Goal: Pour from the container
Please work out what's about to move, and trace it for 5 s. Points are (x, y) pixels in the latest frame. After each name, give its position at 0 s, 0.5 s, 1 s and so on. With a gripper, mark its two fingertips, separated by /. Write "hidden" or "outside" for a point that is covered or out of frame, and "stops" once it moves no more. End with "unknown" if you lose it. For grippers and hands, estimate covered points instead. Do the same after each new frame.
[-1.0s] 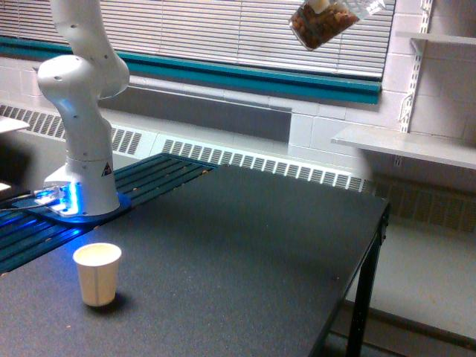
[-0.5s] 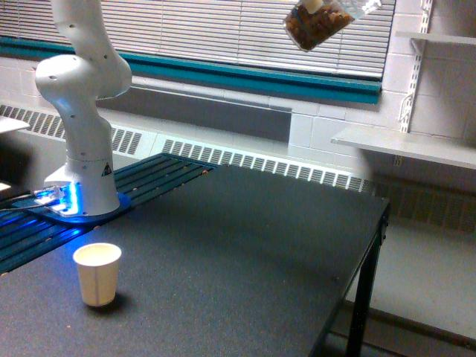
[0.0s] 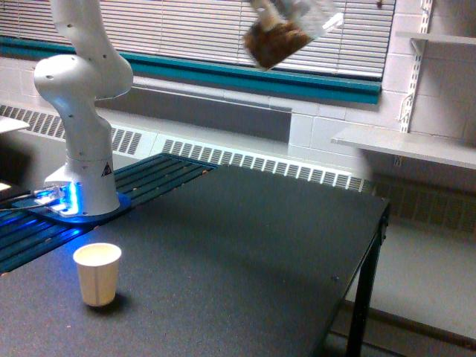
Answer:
clear plastic jar: (292, 26) (201, 37) (135, 68) (90, 95) (77, 116) (64, 137) (59, 156) (61, 172) (60, 181) (56, 185) (54, 185)
pile of almonds: (274, 44) (184, 56) (119, 86) (74, 111) (62, 129) (49, 147) (44, 164) (46, 177) (47, 185) (46, 189) (46, 192)
white robot gripper: (269, 28)/(288, 26) (173, 39)/(198, 38) (105, 73)/(131, 70) (60, 101)/(86, 96) (50, 121)/(74, 116) (39, 142)/(63, 136) (38, 160)/(60, 153) (42, 174)/(62, 167) (43, 182)/(60, 174) (39, 184)/(56, 176) (38, 183)/(55, 176)

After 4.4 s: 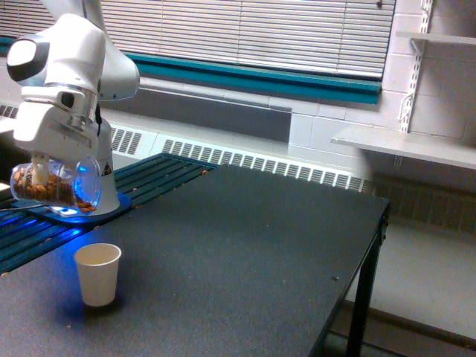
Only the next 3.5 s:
clear plastic jar: (57, 184) (54, 185) (52, 186) (51, 186) (51, 183) (51, 182) (50, 179) (48, 176)
pile of almonds: (46, 189) (46, 191) (47, 194) (49, 196) (62, 207) (84, 249) (98, 277) (100, 283)
white robot gripper: (39, 184)/(57, 176) (38, 183)/(55, 176) (37, 183)/(53, 176) (36, 182)/(52, 175) (38, 179)/(53, 172) (41, 178)/(54, 170) (42, 175)/(54, 168) (41, 172)/(53, 165)

